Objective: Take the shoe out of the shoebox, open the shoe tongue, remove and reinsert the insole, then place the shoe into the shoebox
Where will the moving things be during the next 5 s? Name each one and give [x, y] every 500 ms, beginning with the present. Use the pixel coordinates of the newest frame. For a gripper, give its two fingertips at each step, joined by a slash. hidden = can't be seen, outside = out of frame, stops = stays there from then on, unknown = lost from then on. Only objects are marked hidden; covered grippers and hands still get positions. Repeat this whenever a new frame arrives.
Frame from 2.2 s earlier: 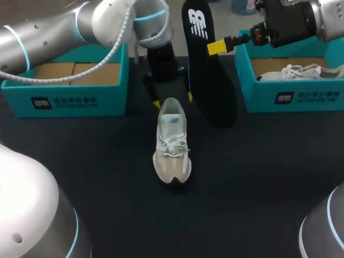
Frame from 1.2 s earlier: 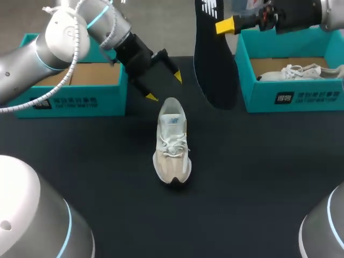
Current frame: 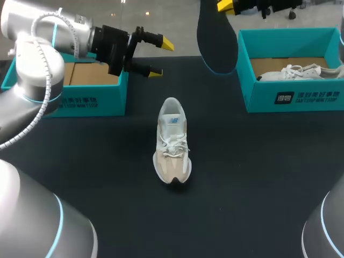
black and blue insole: [217, 25] [200, 42] [183, 47] [182, 49] [181, 51] [180, 52] [179, 53] [177, 54] [174, 55] [173, 56] [172, 52]
left gripper: [174, 50]/[162, 75] [175, 41]/[169, 68] [174, 42]/[169, 70] [175, 47]/[171, 66] [176, 51]/[173, 62] [176, 55]/[174, 59] [174, 55]/[173, 59] [173, 57]/[171, 60] [170, 57]/[169, 60] [169, 57]/[168, 61] [167, 53]/[166, 57]
right gripper: [218, 8]/[219, 12] [207, 25]/[209, 28] [189, 32]/[190, 35] [187, 32]/[189, 37] [186, 33]/[188, 39] [188, 32]/[191, 44] [203, 29]/[207, 57] [218, 32]/[222, 61] [231, 41]/[235, 69] [235, 44]/[239, 71] [236, 44]/[240, 71]

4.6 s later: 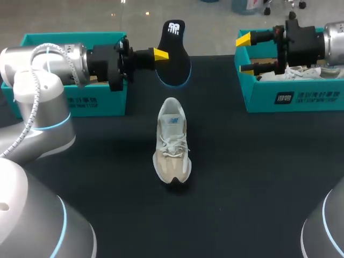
black and blue insole: [173, 56] [171, 51] [171, 51] [171, 51] [171, 52] [171, 54] [171, 57] [171, 62] [172, 65] [175, 70] [177, 72]
left gripper: [169, 58]/[168, 61] [167, 52]/[166, 56] [167, 50]/[167, 56] [166, 51]/[167, 56] [165, 52]/[166, 54] [164, 52]/[165, 52] [164, 52]/[165, 52] [165, 55]/[166, 54] [165, 57]/[166, 53] [168, 60]/[170, 56] [171, 62]/[173, 58]
right gripper: [236, 44]/[240, 71] [236, 44]/[240, 71] [236, 44]/[240, 71] [236, 44]/[240, 71] [236, 44]/[240, 71] [236, 44]/[240, 71] [236, 44]/[240, 71] [236, 44]/[240, 71] [236, 44]/[240, 71] [228, 42]/[238, 67] [216, 42]/[237, 60]

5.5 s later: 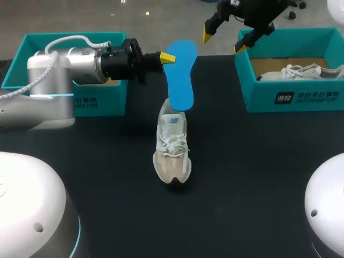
black and blue insole: [180, 74] [180, 75] [180, 76] [179, 77] [179, 78] [180, 78] [179, 79] [178, 79] [177, 78] [175, 76] [173, 73]
right gripper: [204, 42]/[235, 53] [181, 52]/[217, 58] [172, 55]/[209, 58] [167, 57]/[204, 57] [161, 59]/[200, 56] [161, 60]/[199, 56] [158, 56]/[196, 54] [173, 52]/[208, 59] [186, 48]/[215, 64] [195, 48]/[217, 69] [202, 49]/[217, 73]

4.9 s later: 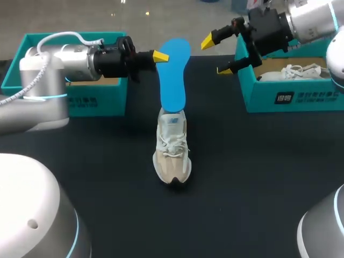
black and blue insole: [173, 74] [173, 69] [173, 64] [173, 60] [174, 58] [173, 55] [172, 50] [175, 48] [174, 45] [173, 44] [173, 49]
left gripper: [167, 62]/[169, 59] [167, 58]/[169, 55] [168, 54]/[169, 52] [168, 51]/[169, 49] [167, 50]/[168, 49] [166, 50]/[167, 50] [166, 48]/[167, 50] [169, 47]/[170, 50] [168, 44]/[169, 49] [167, 44]/[168, 51] [169, 50]/[168, 55]
right gripper: [202, 48]/[217, 73] [205, 49]/[217, 75] [209, 51]/[217, 77] [213, 52]/[217, 79] stops

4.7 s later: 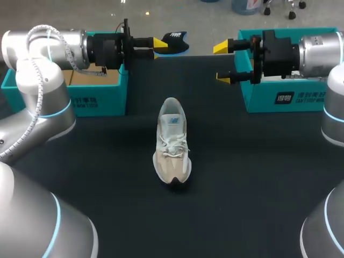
black and blue insole: [172, 45] [174, 52] [183, 55] [190, 54] [197, 53] [200, 52] [201, 53] [199, 51] [192, 43] [183, 35] [180, 33]
left gripper: [168, 46]/[167, 52] [170, 53]/[169, 57] [179, 56]/[177, 60] [185, 55]/[184, 59] [192, 54]/[190, 58] [174, 52]/[171, 74] [148, 56]/[143, 79] [133, 61]/[124, 78] [123, 63]/[111, 78] [119, 64]/[106, 80] [119, 64]/[106, 81]
right gripper: [213, 52]/[217, 79] [213, 52]/[217, 79] [204, 47]/[208, 75] [200, 52]/[203, 67] [196, 56]/[197, 60] [200, 57]/[201, 60] [201, 58]/[202, 61] [199, 57]/[200, 60] [191, 52]/[192, 55] [183, 47]/[184, 49] [180, 46]/[181, 48]

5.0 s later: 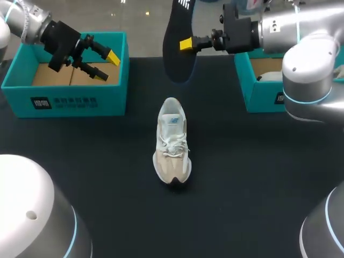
black and blue insole: [180, 33] [175, 31] [170, 30] [169, 30] [167, 38] [165, 46] [161, 56] [156, 69] [155, 70] [155, 70] [161, 70]
right gripper: [180, 46]/[181, 48] [175, 44]/[176, 46] [170, 42]/[171, 44] [169, 43]/[170, 45] [167, 51]/[168, 53] [166, 59]/[167, 61] [161, 69]/[162, 71] [156, 81]/[157, 83] [155, 82]/[156, 83] [155, 82]/[156, 83] [161, 82]/[162, 84]

